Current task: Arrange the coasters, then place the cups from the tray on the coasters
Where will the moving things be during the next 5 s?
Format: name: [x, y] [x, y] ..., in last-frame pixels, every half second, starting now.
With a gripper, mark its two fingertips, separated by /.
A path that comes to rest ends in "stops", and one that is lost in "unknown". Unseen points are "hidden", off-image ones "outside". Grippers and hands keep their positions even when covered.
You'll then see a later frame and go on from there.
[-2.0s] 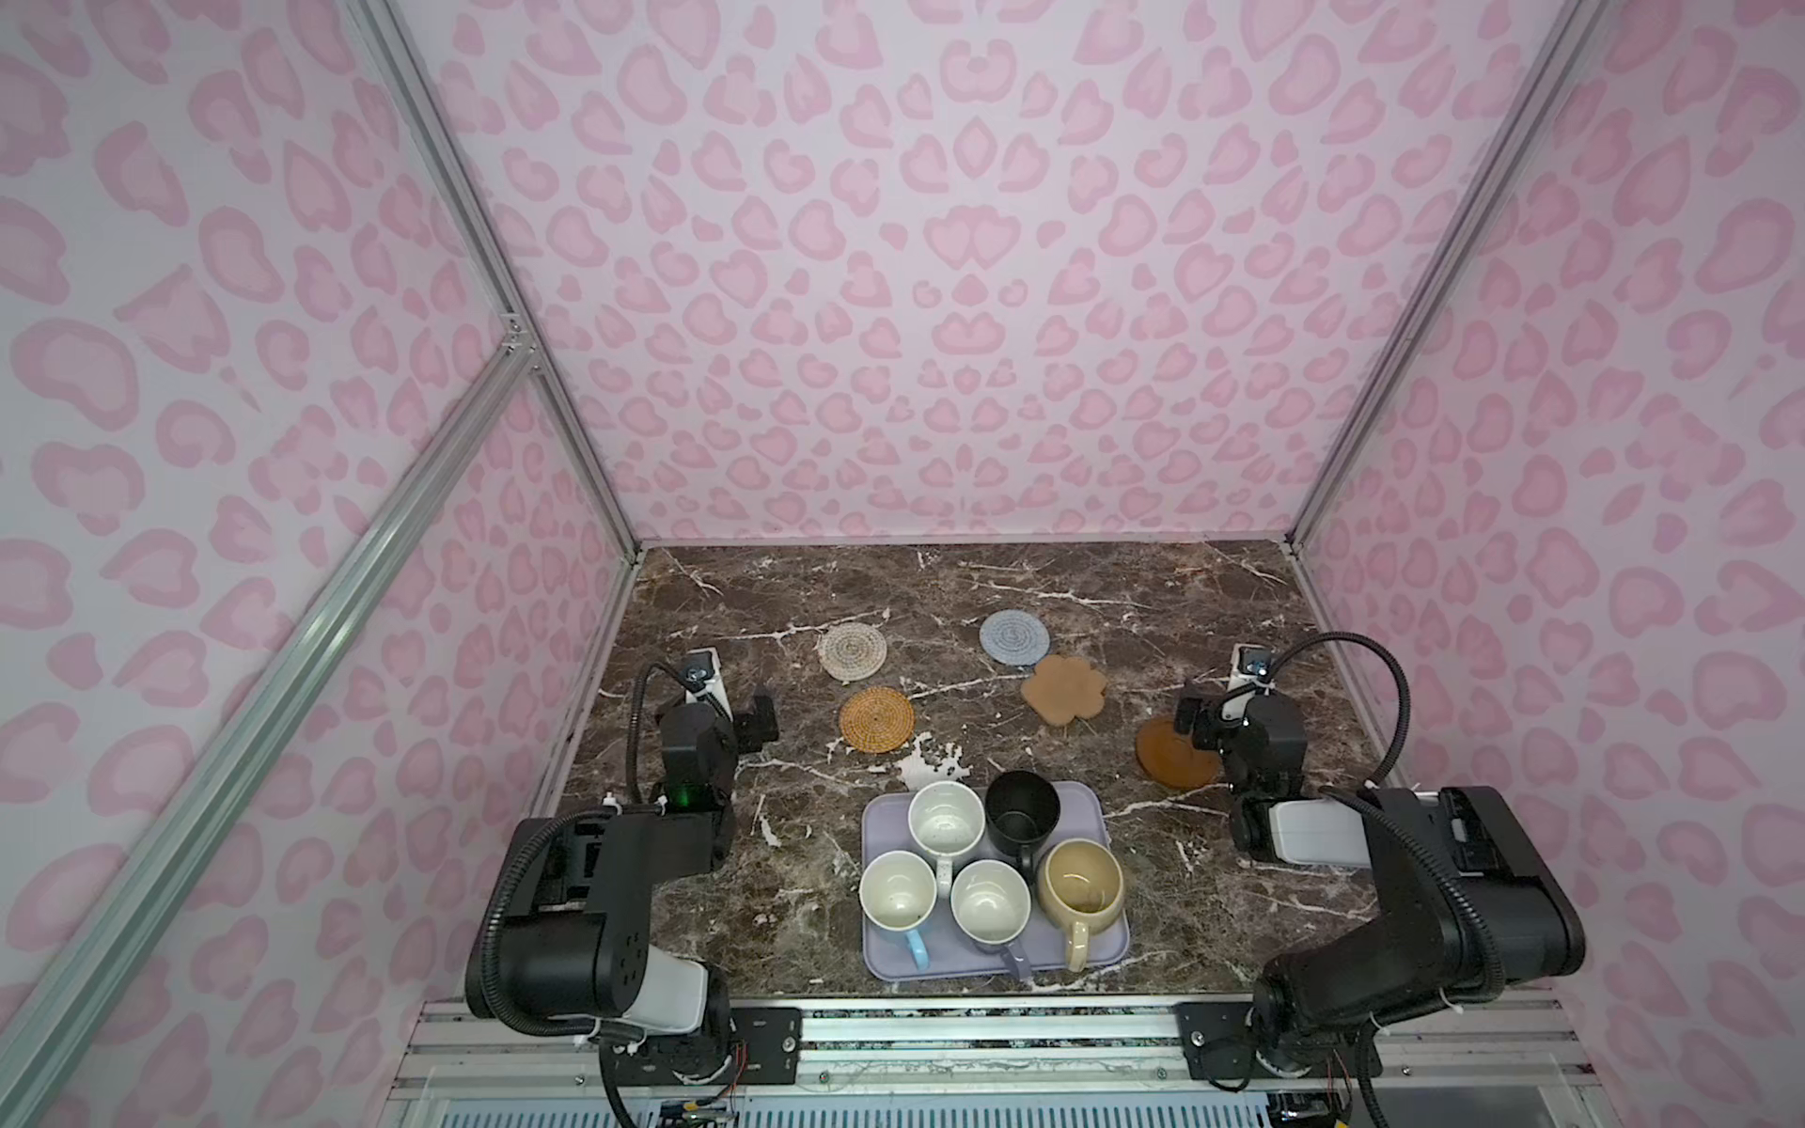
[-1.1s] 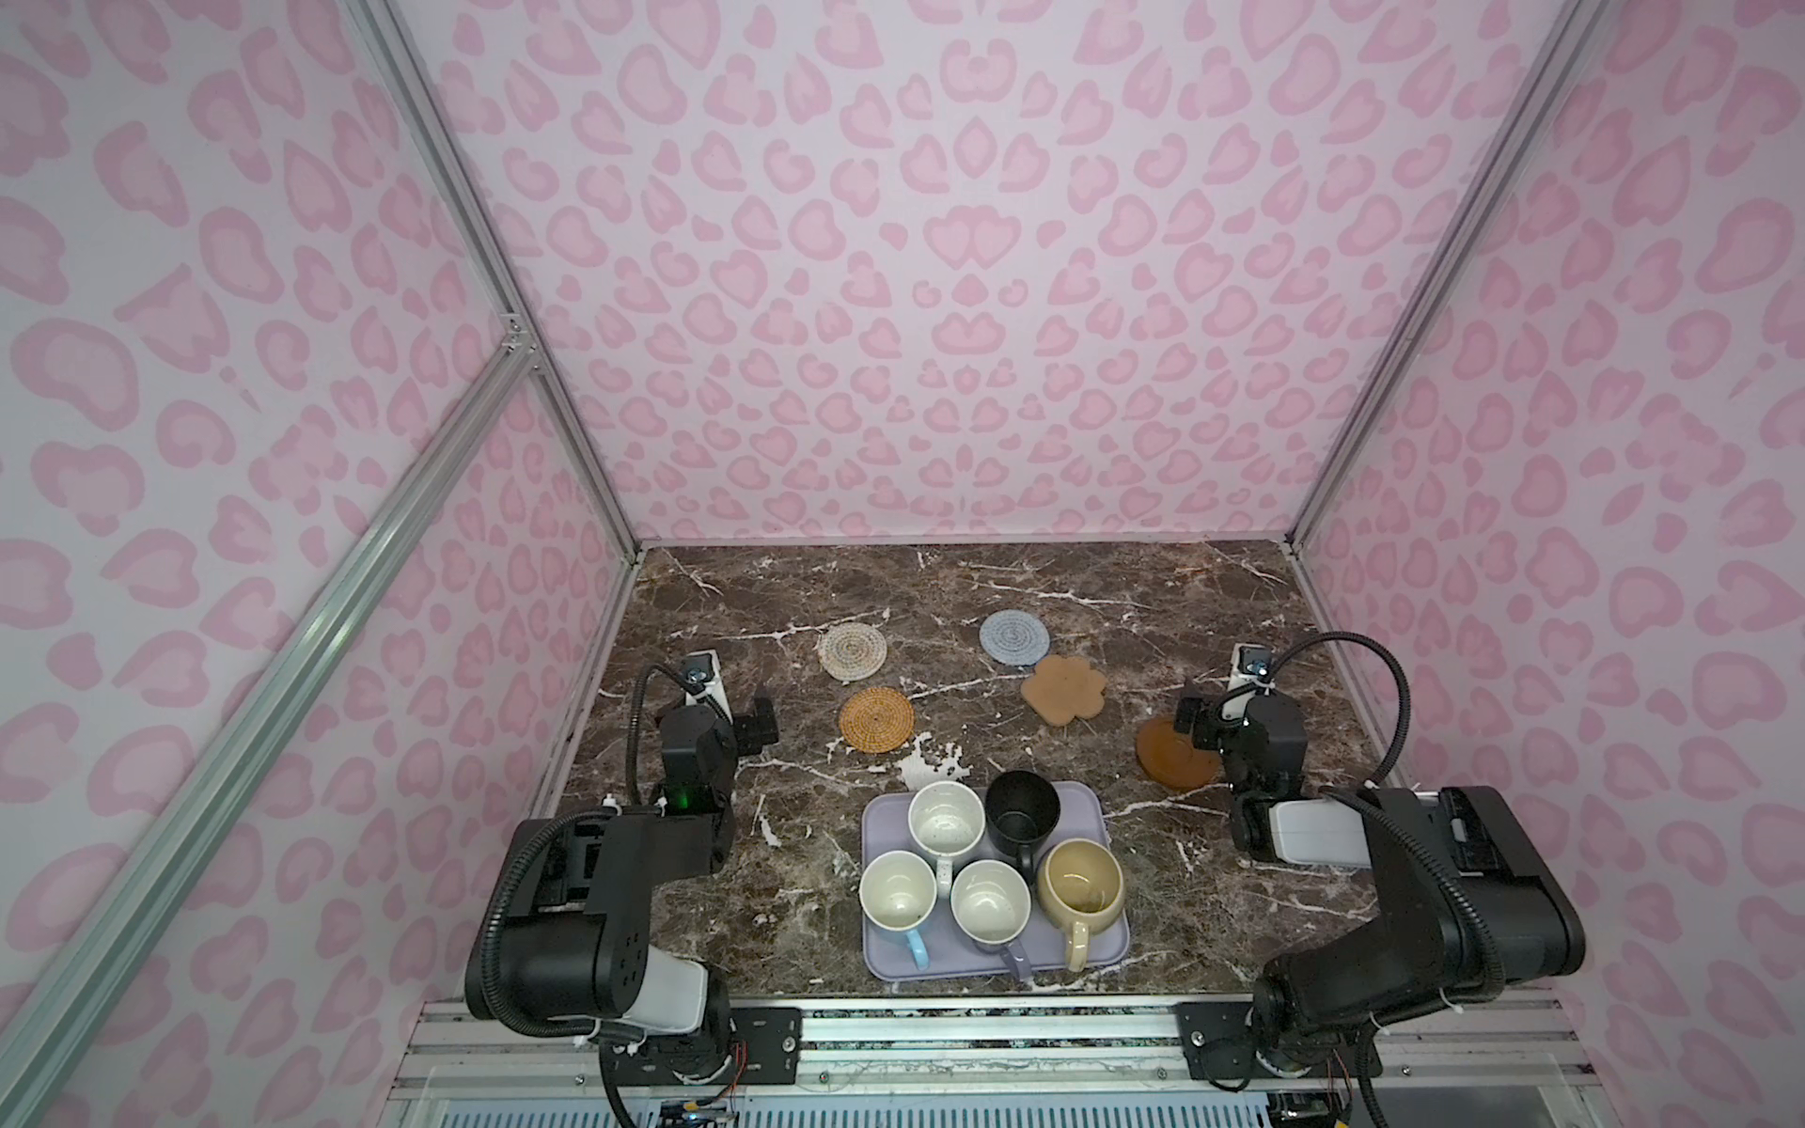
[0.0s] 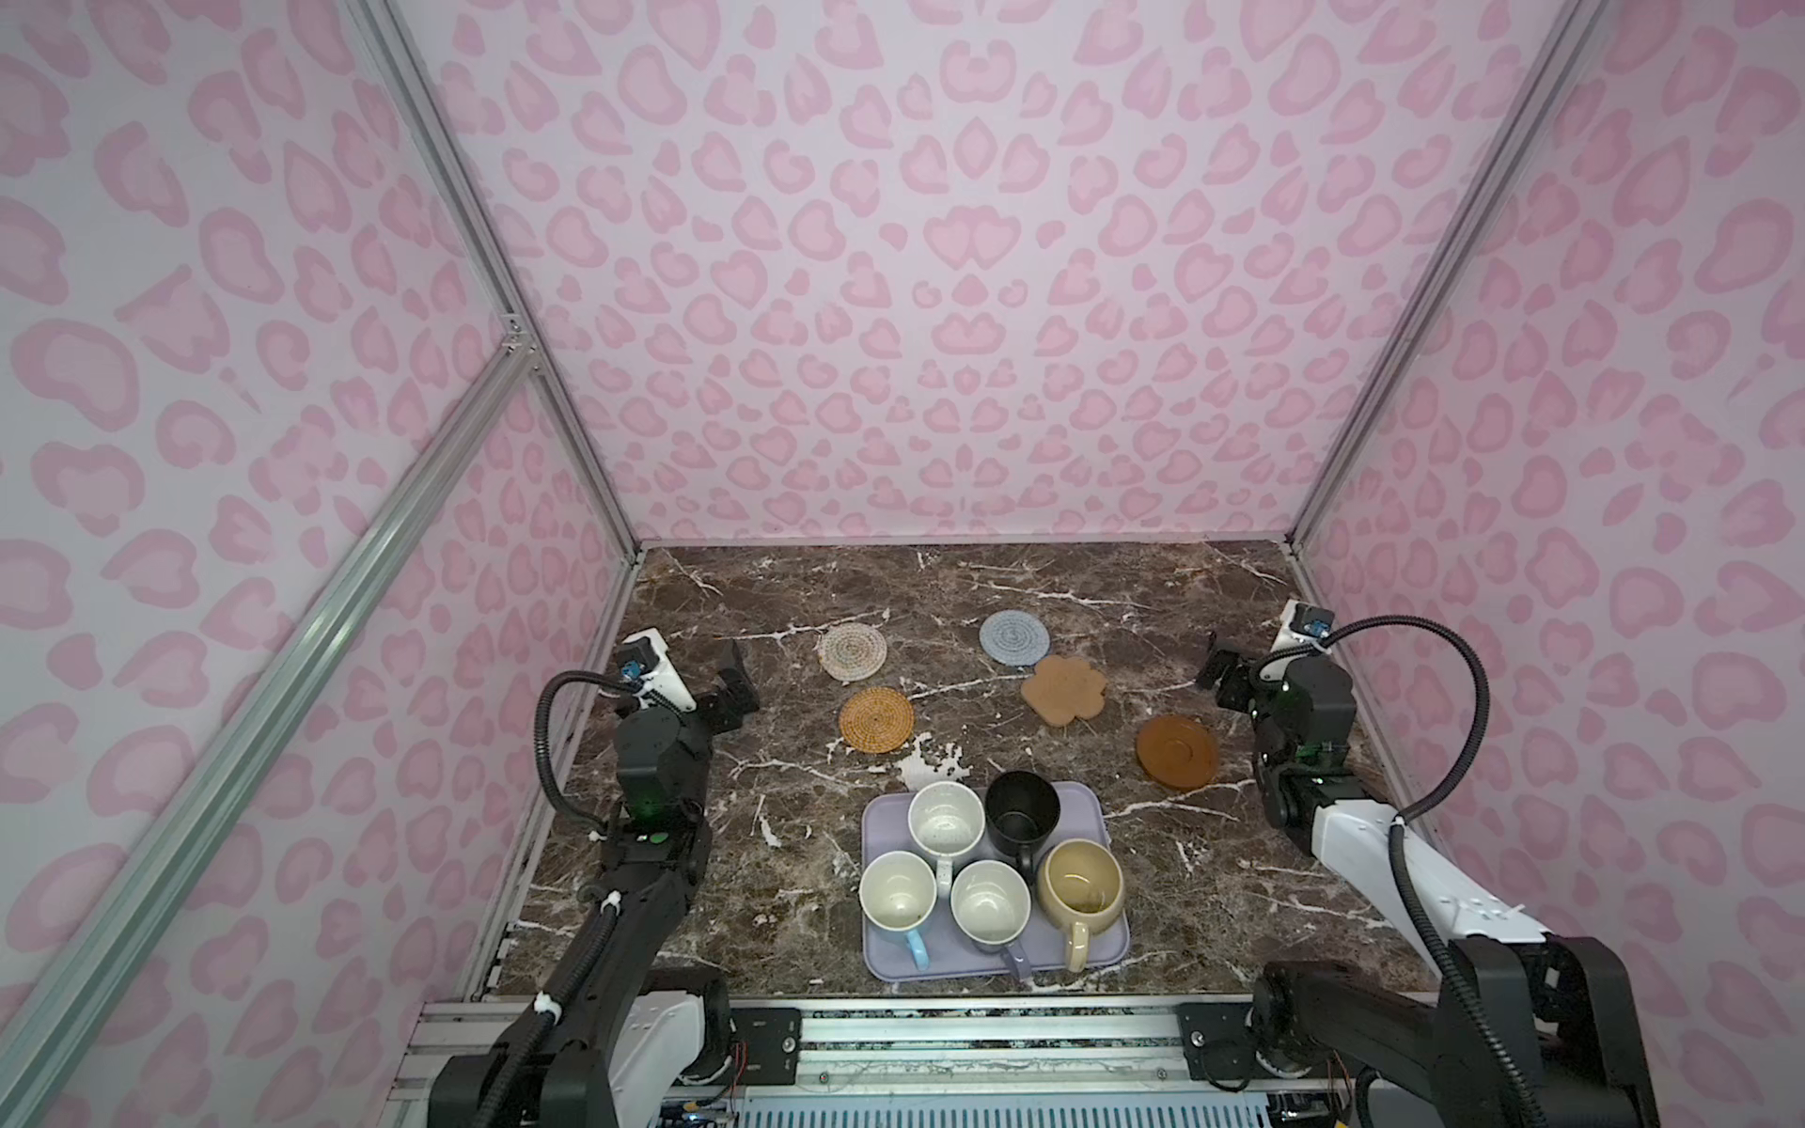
robot's left gripper: [664, 664]/[734, 643] [752, 651]/[815, 628] [802, 634]/[853, 619] [820, 639]/[861, 631] [814, 649]/[848, 643] [797, 671]/[828, 664] [805, 679]/[840, 669] [779, 643]/[841, 622] [799, 690]/[863, 673] [837, 742]/[880, 730] [847, 743]/[887, 734]
robot's right gripper: [1213, 634]/[1287, 652] [1079, 632]/[1146, 624] [966, 662]/[1025, 636] [927, 688]/[980, 658] [934, 697]/[983, 669] [936, 699]/[985, 671] [939, 691]/[990, 663] [978, 663]/[1042, 642] [1019, 649]/[1088, 634] [1018, 664]/[1086, 646] [1014, 672]/[1080, 653]

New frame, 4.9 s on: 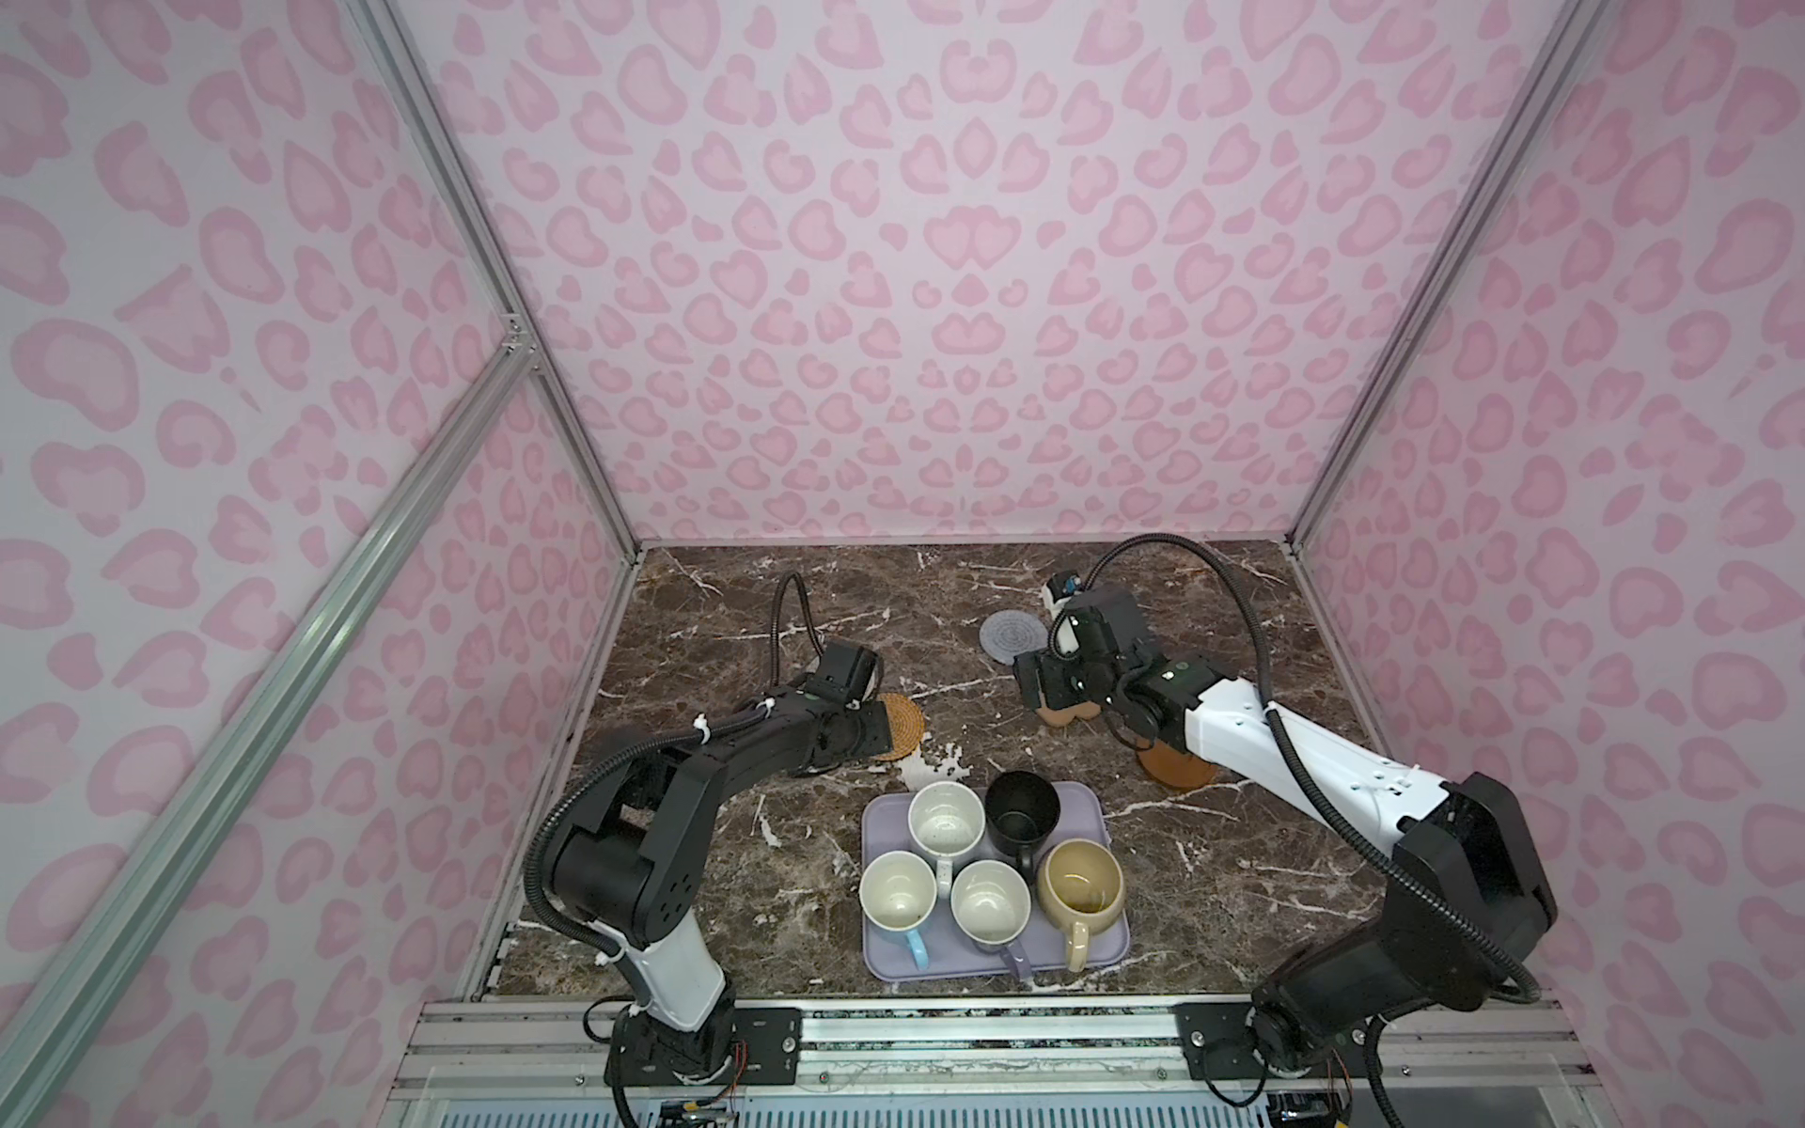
orange woven coaster: [886, 725] [905, 725] [919, 699] stops
grey-blue round coaster: [1012, 637] [1012, 637] [1012, 637] [1012, 637] [1012, 637] [1012, 637] [1012, 637] [1012, 637] [1006, 646] [1006, 669] [1003, 683]
robot's left gripper: [843, 743]/[883, 734] [870, 727]/[906, 721] [886, 696]/[918, 692] [885, 682]/[916, 677] [887, 654]/[923, 649] [861, 637]/[926, 623] [815, 616]/[876, 594] [841, 616]/[900, 594] [871, 627]/[930, 608] [876, 632]/[936, 615] [885, 638]/[946, 623]
robot's right gripper: [1015, 669]/[1081, 651] [1013, 673]/[1079, 654] [1024, 672]/[1089, 657] [1026, 672]/[1091, 658] [1022, 672]/[1087, 660] [1022, 643]/[1083, 633] [996, 623]/[1050, 613] [981, 626]/[1017, 617] [986, 643]/[1012, 636] [986, 673]/[1011, 665] [982, 686]/[1006, 676]

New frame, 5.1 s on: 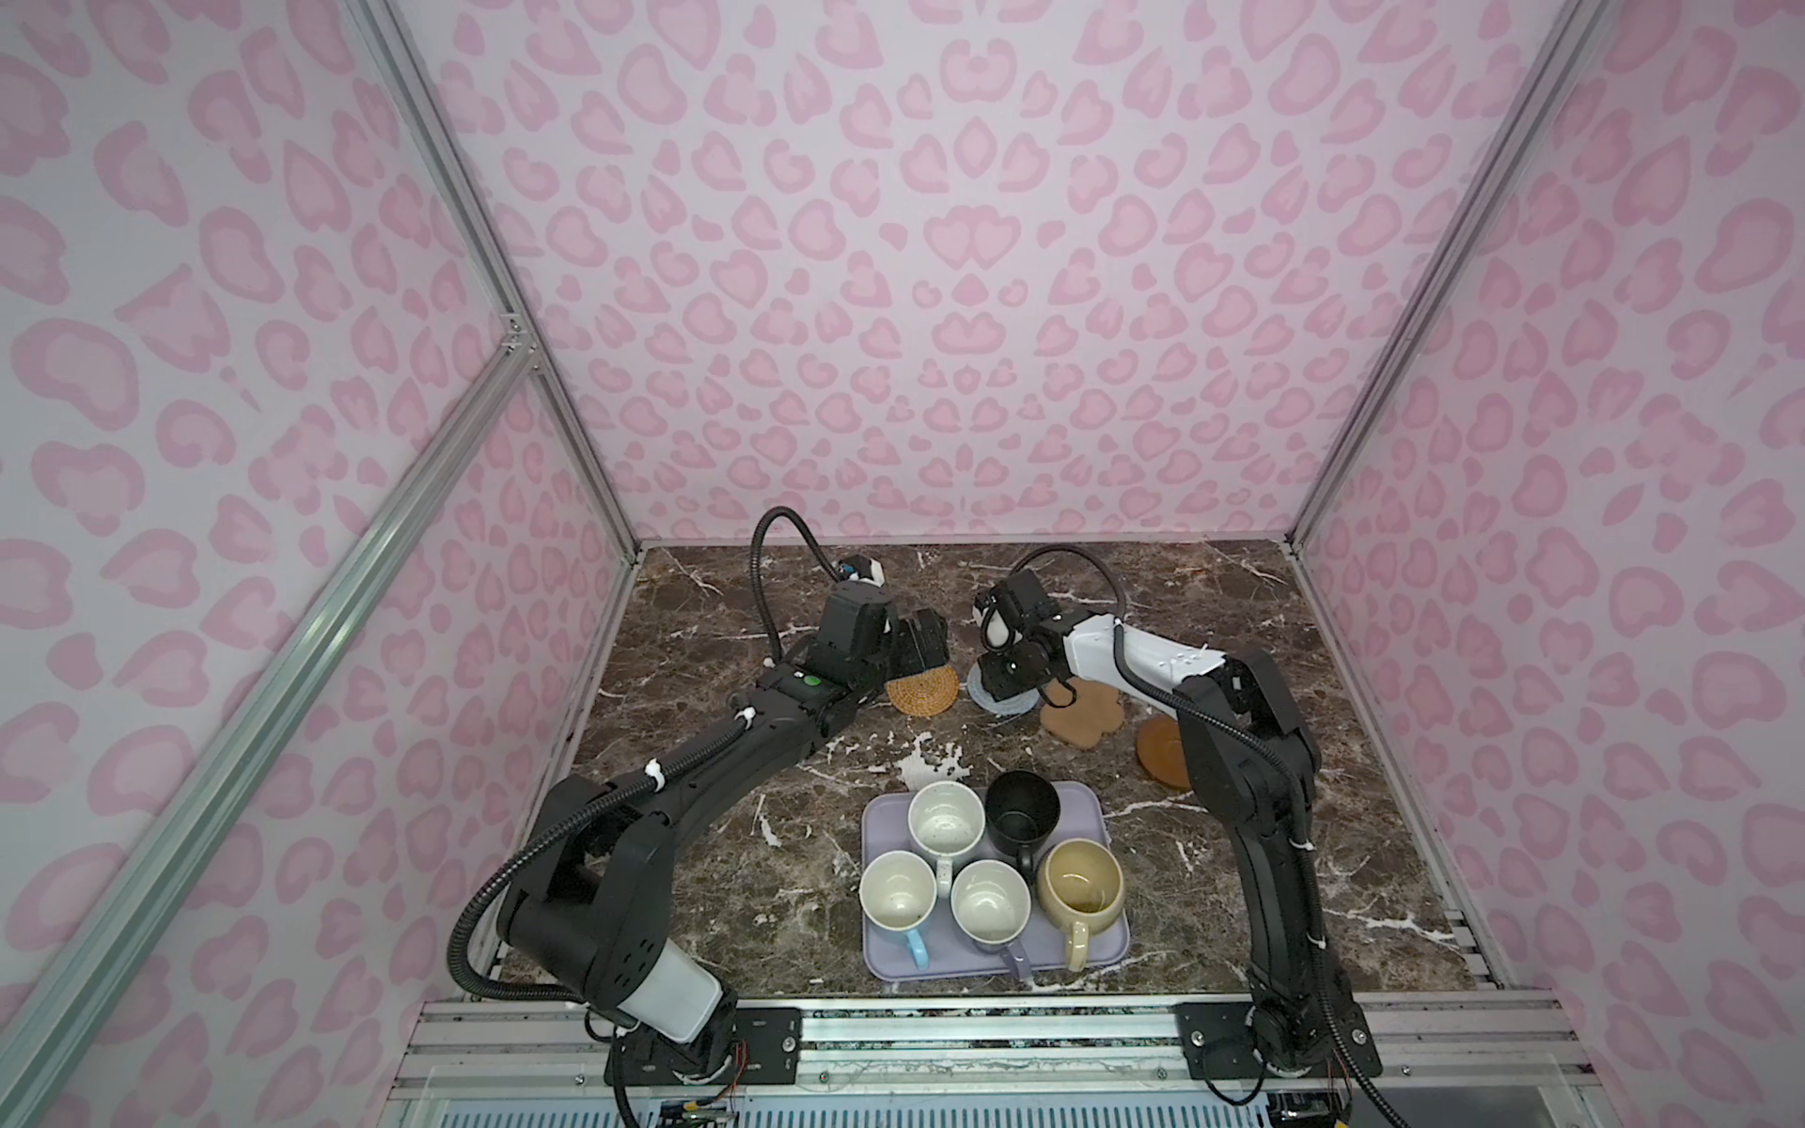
robot's left gripper: [885, 640]/[947, 624] [886, 636]/[948, 620] [889, 630]/[952, 616] [909, 654]/[975, 648] [902, 659]/[969, 652] [899, 664]/[967, 657] [901, 665]/[968, 657] [903, 666]/[969, 658] [905, 665]/[972, 658] [915, 652]/[985, 651] [1006, 652]/[1076, 666]
robot's right gripper: [984, 686]/[1008, 676] [981, 665]/[1009, 655] [1026, 684]/[1086, 676] [1071, 731]/[1120, 735] [1073, 732]/[1116, 740] [1091, 708]/[1125, 714] [1100, 687]/[1133, 690] [1100, 694]/[1133, 700] [1098, 698]/[1129, 705] [1112, 672]/[1153, 679] [1174, 728]/[1225, 742]

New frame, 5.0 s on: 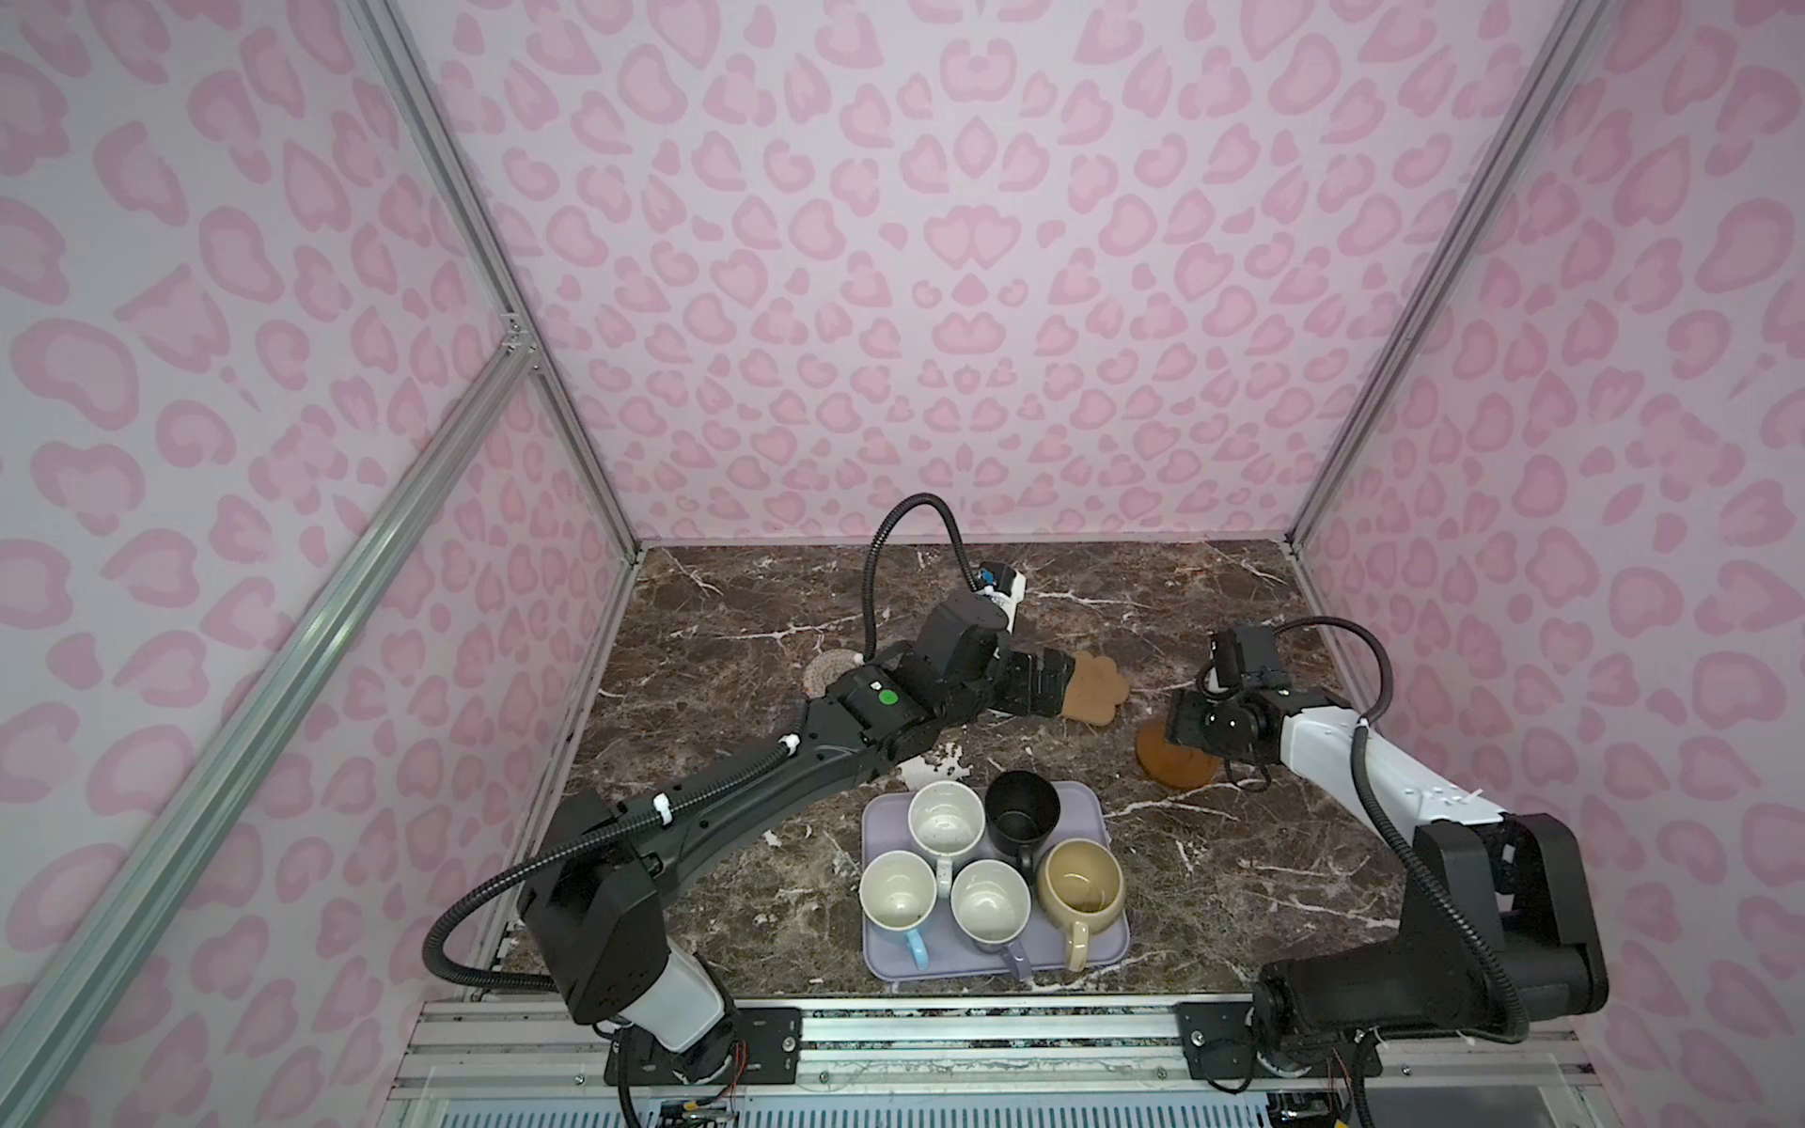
brown round wooden coaster: [1176, 750] [1176, 750] [1179, 747] [1177, 714] [1174, 697] [1173, 692] hidden hidden hidden hidden hidden
robot's left gripper: [1002, 651]/[1073, 664] [1027, 654]/[1097, 668] [1013, 658]/[1083, 671] [996, 650]/[1068, 661] [988, 650]/[1058, 658] [975, 661]/[1044, 667] [926, 649]/[999, 650] [875, 660]/[949, 661] [895, 781]/[959, 782] [920, 831]/[965, 839] [926, 845]/[970, 856]
robot's right gripper: [1170, 725]/[1221, 738] [1177, 753]/[1223, 766] [1181, 741]/[1219, 751] [1180, 706]/[1214, 714] [1178, 690]/[1213, 698] [1164, 670]/[1212, 678] [1114, 618]/[1190, 615] [1089, 667]/[1160, 651] [1036, 732]/[1094, 704] [1042, 740]/[1099, 713] [1050, 739]/[1109, 716]

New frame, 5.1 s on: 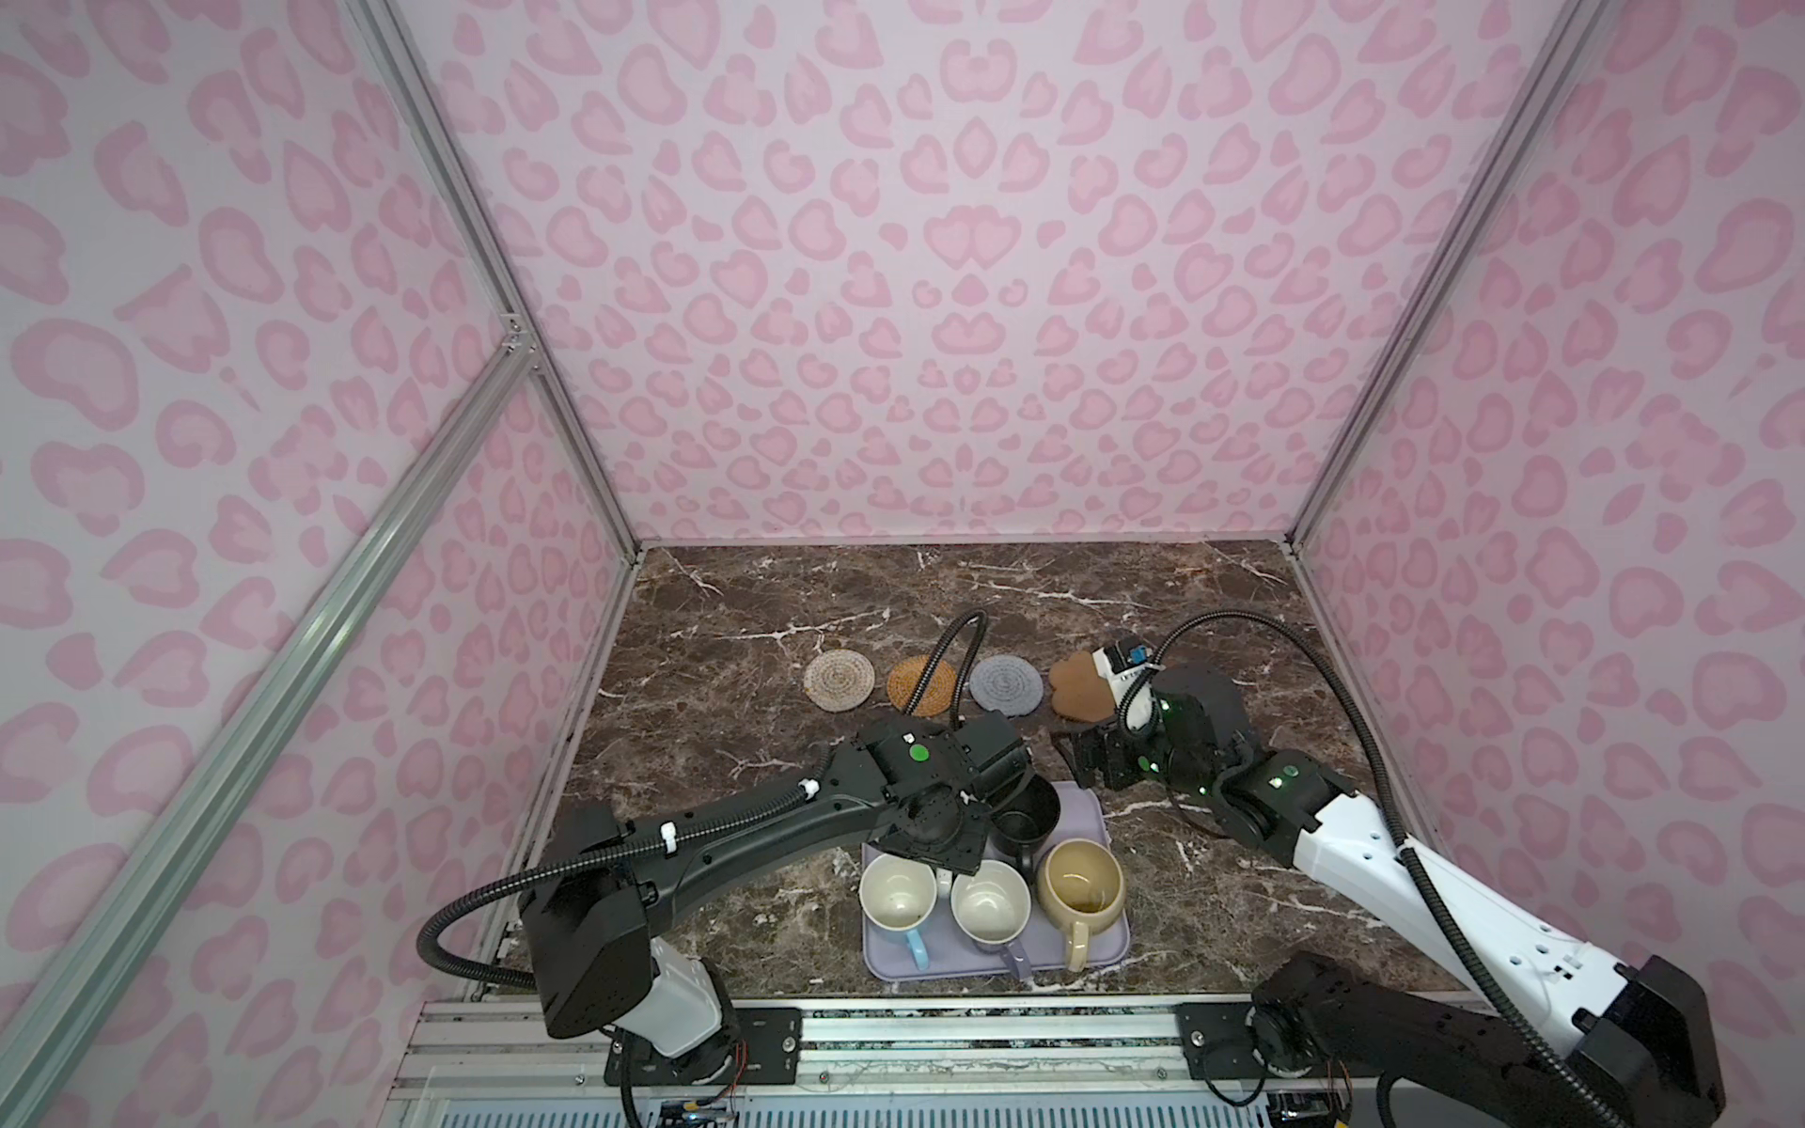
robot's left gripper: [928, 845]/[968, 855] [934, 857]/[965, 864] [935, 858]/[966, 865] [937, 862]/[967, 870] [932, 862]/[961, 869] [928, 858]/[953, 865] [935, 864]/[960, 870] [939, 863]/[951, 866] [932, 853]/[946, 856] [886, 777]/[900, 778] [840, 706]/[854, 707]
robot's right gripper: [1052, 738]/[1112, 715] [1055, 740]/[1115, 718] [1046, 744]/[1104, 720] [1047, 744]/[1106, 720] [1049, 743]/[1109, 719] [1051, 743]/[1110, 719] [1049, 744]/[1109, 721] [1050, 744]/[1109, 720] [1049, 743]/[1107, 719] [999, 748]/[1052, 711] [916, 708]/[963, 671]

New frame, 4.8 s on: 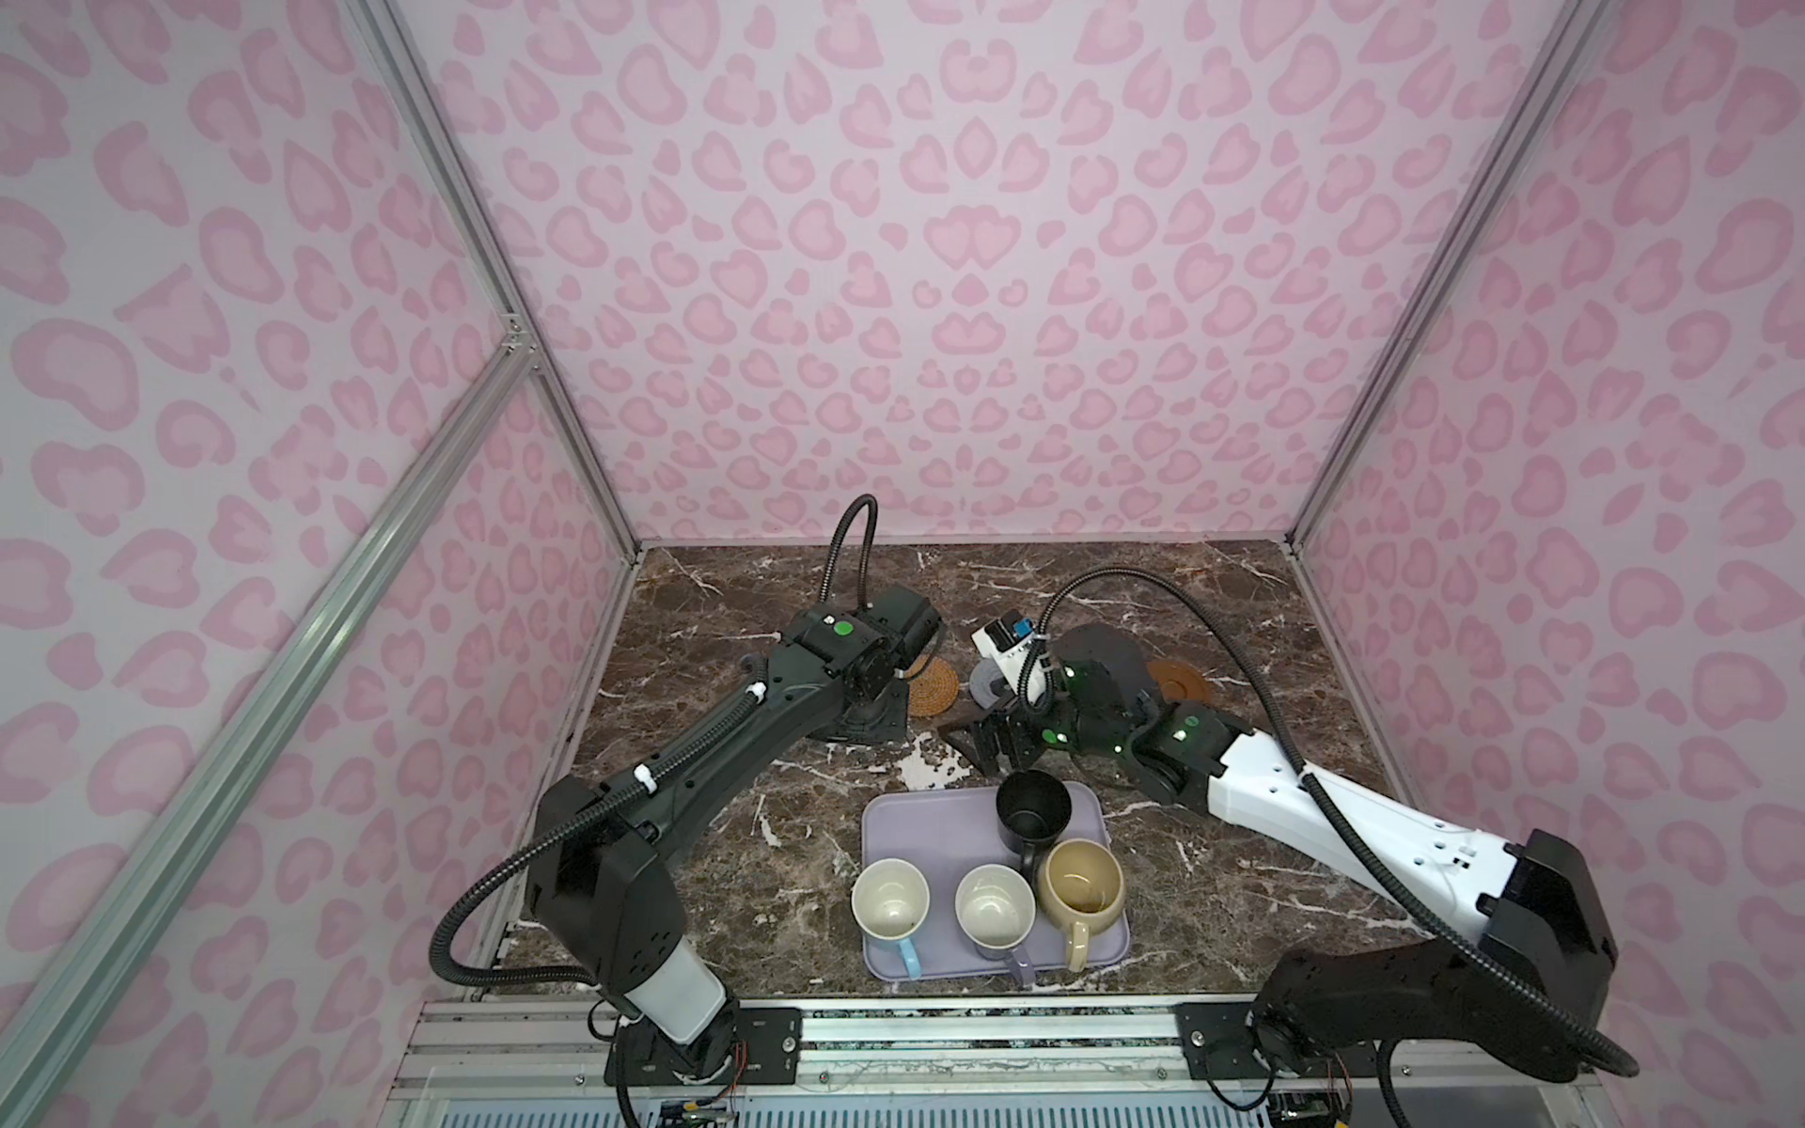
robot's left gripper: [855, 728]/[869, 729] [832, 681]/[845, 681] [830, 675]/[842, 675] [833, 679]/[845, 678] [831, 686]/[843, 686] [817, 686]/[858, 684] [784, 664]/[856, 653] [826, 698]/[898, 691] [883, 775]/[946, 771] [902, 786]/[964, 783] [902, 787]/[963, 784]
robot's right gripper: [940, 731]/[989, 690] [897, 679]/[945, 651] [901, 680]/[949, 659] [907, 688]/[955, 667] [907, 689]/[956, 669] [910, 690]/[961, 669] [951, 686]/[1014, 665] [1028, 764]/[1082, 747] [1014, 836]/[1046, 826] [1011, 852]/[1037, 846] [1011, 857]/[1036, 852]

